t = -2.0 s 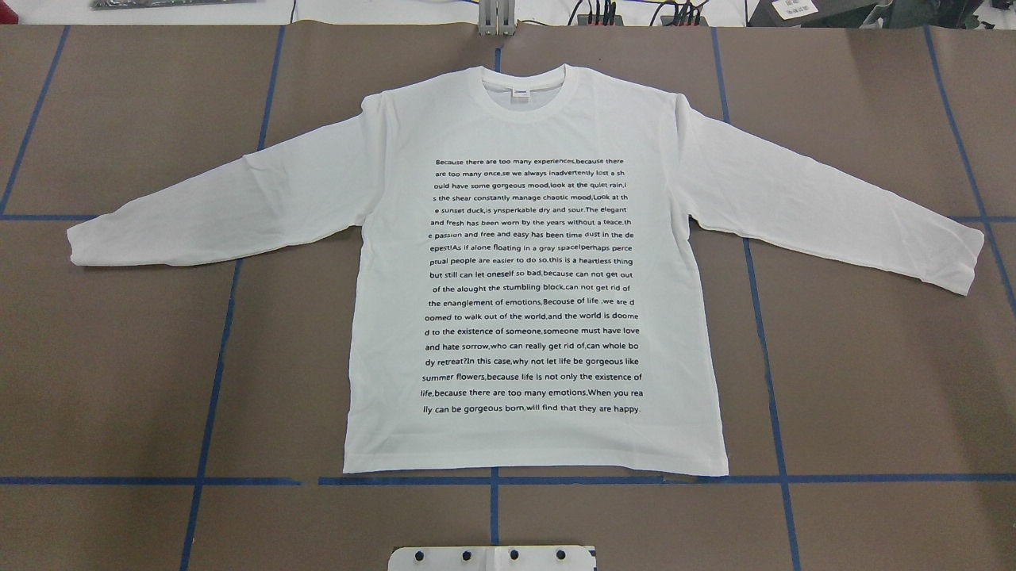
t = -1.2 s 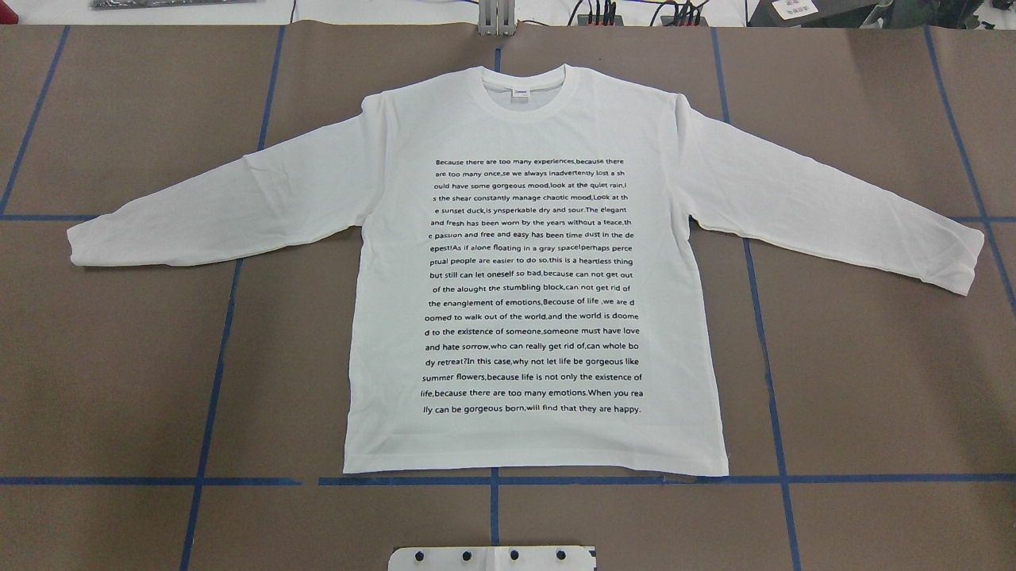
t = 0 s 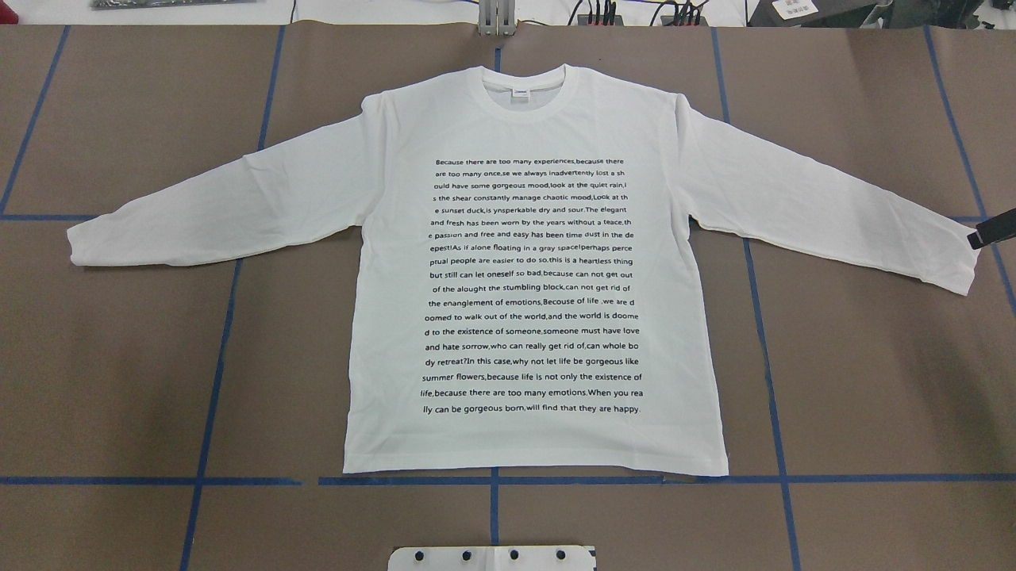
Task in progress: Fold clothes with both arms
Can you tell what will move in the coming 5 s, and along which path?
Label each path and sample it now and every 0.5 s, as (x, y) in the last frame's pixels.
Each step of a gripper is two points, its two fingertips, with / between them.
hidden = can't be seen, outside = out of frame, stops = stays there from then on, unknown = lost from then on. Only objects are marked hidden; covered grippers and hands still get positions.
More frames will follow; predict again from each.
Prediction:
white long-sleeved printed shirt: (530, 263) (530, 263) (530, 263) (530, 263) (529, 263) (526, 262) (522, 261) (515, 261) (504, 262) (496, 265) (490, 268)
robot's right gripper: (973, 242)/outside (947, 257)/(996, 253) (948, 269)/(992, 267) (943, 276)/(983, 273) (953, 276)/(964, 275) (951, 259)/(952, 259) (931, 190)/(932, 190) (863, 112)/(864, 111) (684, 100)/(685, 100) (522, 119)/(523, 119) (455, 110)/(456, 110)

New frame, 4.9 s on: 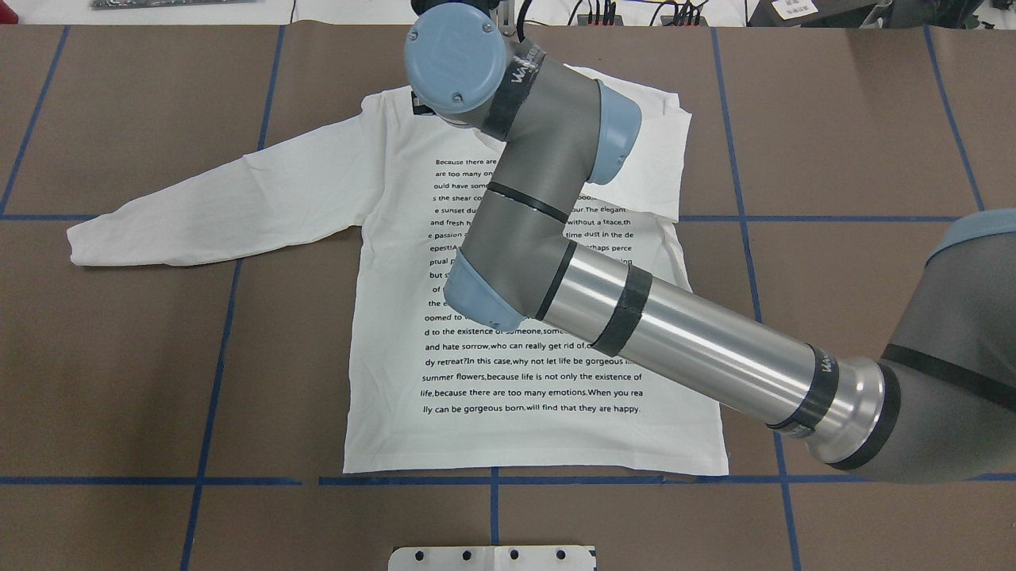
robot's left gripper: outside outside outside outside outside outside outside outside outside (21, 236)/(66, 240) (54, 254)/(92, 257)
robot's right gripper: (468, 108)/(469, 108) (418, 132)/(419, 132) (398, 166)/(399, 165) (385, 182)/(409, 179) (396, 168)/(456, 162) (468, 130)/(527, 126) (617, 118)/(675, 110) (799, 161)/(855, 147) (921, 204)/(980, 188) (931, 208)/(990, 192) (933, 209)/(991, 194)

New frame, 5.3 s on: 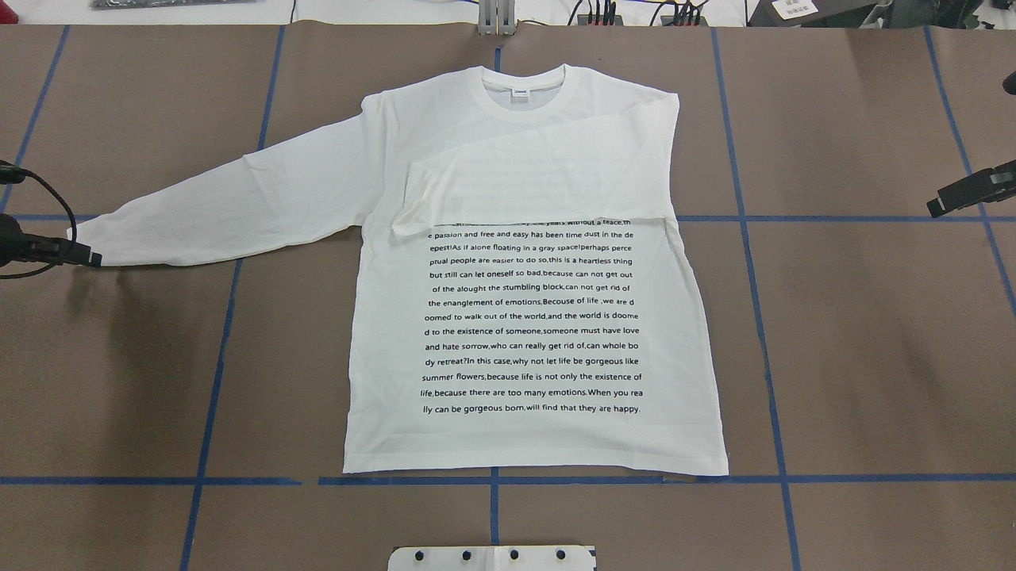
white long-sleeved printed shirt: (489, 270) (489, 270) (489, 270) (492, 270) (505, 271) (516, 272) (523, 275) stops
robot's left gripper: (62, 259)/(98, 262) (68, 261)/(97, 264) (86, 260)/(88, 260) (119, 228)/(119, 228) (221, 161)/(222, 161) (351, 96)/(352, 95) (455, 75)/(455, 74) (529, 142)/(530, 141) (562, 238)/(564, 237) (565, 273)/(606, 256) (487, 259)/(542, 245)
robot's right gripper: (933, 210)/(992, 194) (933, 210)/(992, 195) (932, 210)/(991, 194) (932, 209)/(991, 194) (932, 209)/(991, 194) (932, 209)/(991, 194) (932, 209)/(991, 194) (933, 210)/(992, 195) (933, 210)/(992, 196) (925, 205)/(984, 191) (814, 179)/(874, 174)

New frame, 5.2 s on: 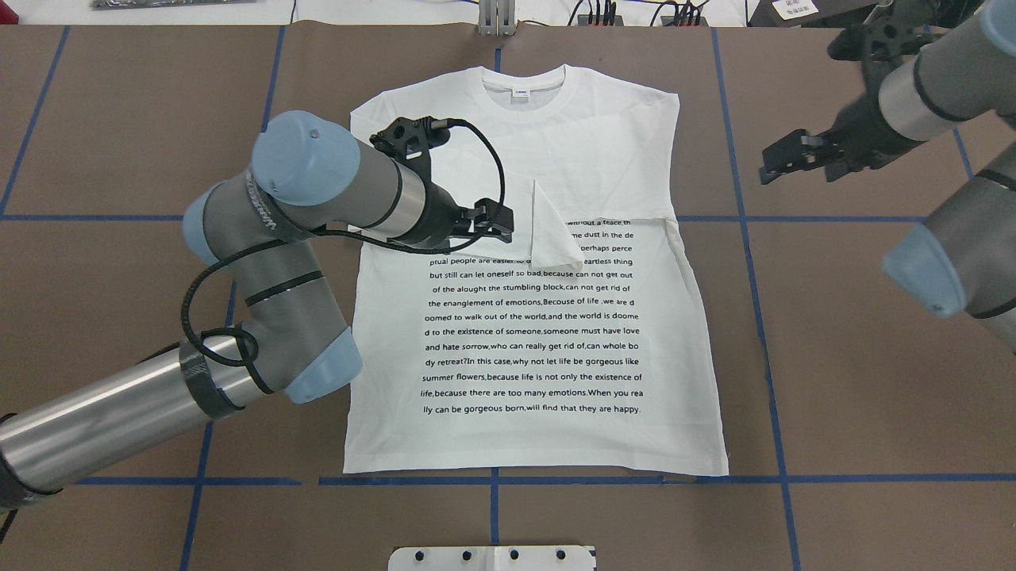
robot's left gripper: (455, 248)/(511, 237) (333, 212)/(392, 217) (249, 183)/(304, 199) (244, 183)/(298, 200) (244, 183)/(298, 200) (244, 184)/(299, 201) (245, 185)/(299, 202) (246, 185)/(300, 202) (247, 184)/(302, 200) (245, 192)/(303, 203) (259, 265)/(321, 270)
robot's right gripper: (766, 177)/(826, 174) (634, 185)/(700, 183) (535, 194)/(597, 192) (508, 215)/(565, 210) (512, 226)/(566, 219) (529, 240)/(581, 230) (542, 246)/(593, 230) (598, 231)/(646, 203) (642, 202)/(690, 166) (671, 238)/(731, 214) (704, 299)/(769, 291)

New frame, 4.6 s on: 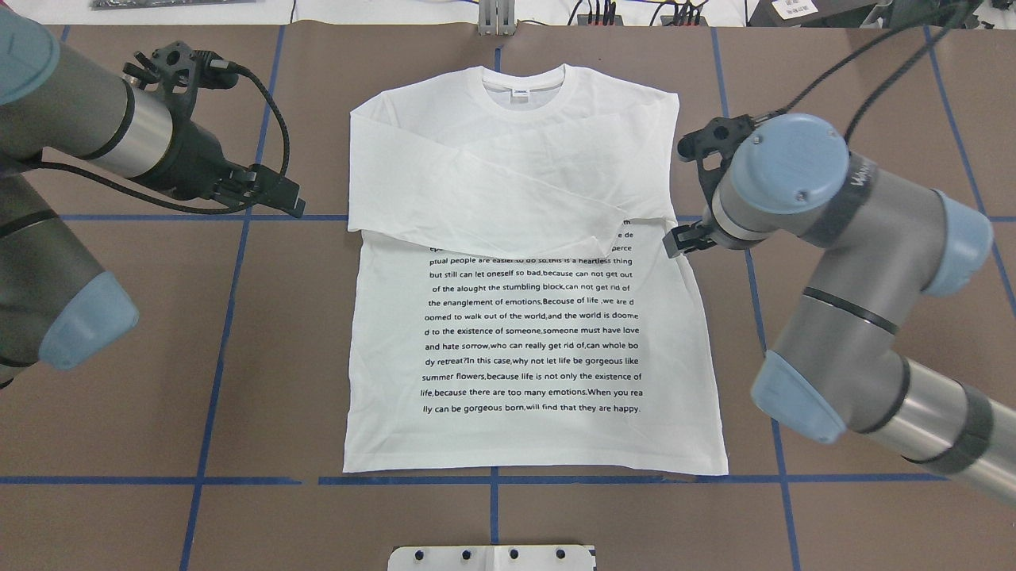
robot's left gripper: (243, 203)/(302, 212) (270, 286)/(332, 289) (308, 385)/(370, 382) (323, 419)/(374, 417) (334, 434)/(368, 433) (337, 443)/(366, 443) (341, 451)/(364, 451) (347, 458)/(354, 458) (353, 458)/(354, 458) (361, 451)/(362, 451) (366, 450)/(367, 450)
robot's right gripper: (685, 249)/(748, 229) (704, 316)/(769, 311) (691, 370)/(755, 366) (689, 375)/(753, 372) (690, 376)/(753, 372) (690, 377)/(753, 373) (689, 378)/(752, 374) (689, 378)/(752, 374) (693, 381)/(755, 378) (688, 403)/(750, 403) (694, 445)/(742, 446)

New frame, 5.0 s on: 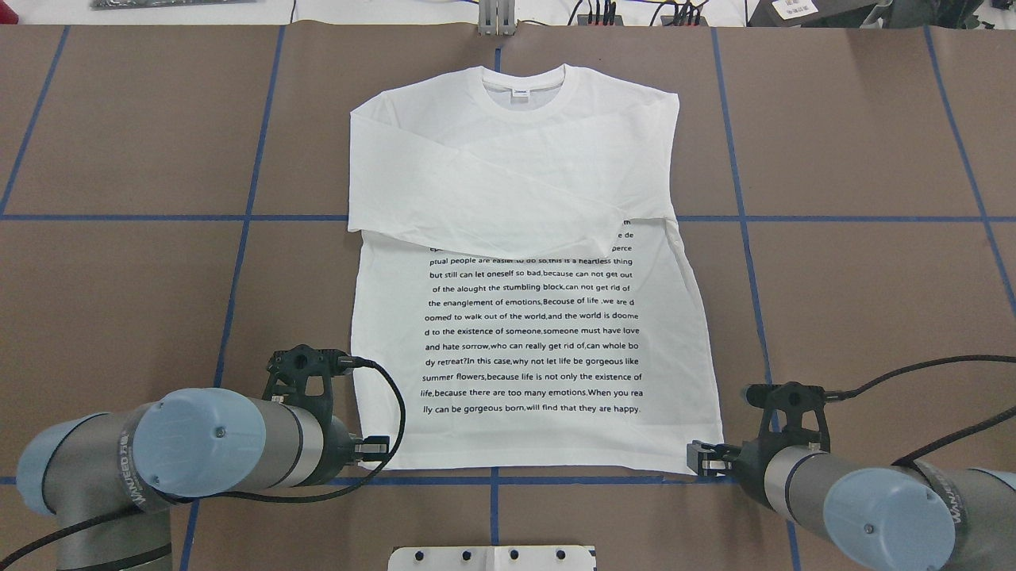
white long-sleeved printed shirt: (525, 278) (525, 278) (525, 278) (525, 278) (525, 283) (514, 326) (504, 319) (498, 272) (493, 242) stops
robot's left gripper: (366, 450)/(367, 450) (368, 449)/(369, 449) (369, 449)/(369, 449) (367, 450)/(368, 450) (357, 461)/(357, 461) (293, 503)/(294, 503) (290, 370)/(291, 370) (258, 213)/(259, 213) (285, 179)/(286, 179) (301, 176)/(302, 176) (309, 188)/(310, 188)
robot's right gripper: (695, 447)/(743, 448) (699, 461)/(738, 461) (700, 463)/(727, 463) (709, 461)/(711, 461) (717, 461)/(719, 461) (757, 484)/(760, 484) (734, 358)/(736, 358) (702, 203)/(705, 203) (665, 140)/(667, 140) (650, 137)/(652, 137) (645, 165)/(647, 165)

